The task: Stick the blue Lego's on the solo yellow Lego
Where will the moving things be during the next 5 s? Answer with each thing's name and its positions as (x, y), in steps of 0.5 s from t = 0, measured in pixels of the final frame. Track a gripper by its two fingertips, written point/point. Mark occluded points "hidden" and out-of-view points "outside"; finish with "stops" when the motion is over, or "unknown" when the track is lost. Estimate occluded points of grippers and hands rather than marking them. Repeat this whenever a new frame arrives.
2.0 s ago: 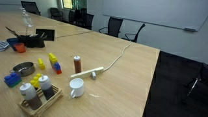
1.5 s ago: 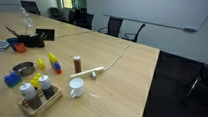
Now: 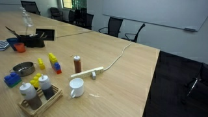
gripper: outside (6, 57)/outside (8, 58)/outside (10, 57)/outside (13, 64)/outside (13, 67)/outside (15, 68)/outside (15, 73)/outside (12, 78)/outside (17, 78)/(3, 80) (16, 78)/(10, 79)

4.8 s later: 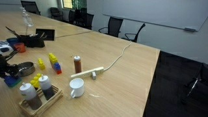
blue and green Lego stack: (13, 80) (13, 77) (13, 69) (16, 69) (20, 69) (23, 69) (26, 69) (29, 70) (34, 71) (36, 71) (35, 72)
gripper: (17, 78)/(9, 79) (16, 78)/(10, 79) (16, 67)/(11, 69) (21, 64)/(15, 66) (26, 64)/(20, 65) (26, 67)/(20, 67) (29, 66)/(23, 67) (32, 70)/(26, 70) (37, 70)/(32, 70) (39, 69)/(34, 70) (37, 71)/(31, 71)

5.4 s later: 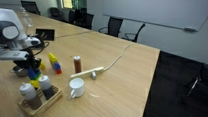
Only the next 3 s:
blue and green Lego stack: (34, 73) (35, 74) (36, 75) (36, 76) (38, 76) stops
gripper: (36, 72)/(31, 72) (38, 73)/(33, 73) (39, 74)/(33, 74) (38, 74)/(33, 74) (42, 79)/(34, 79) (46, 75)/(33, 76) (45, 62)/(32, 64)

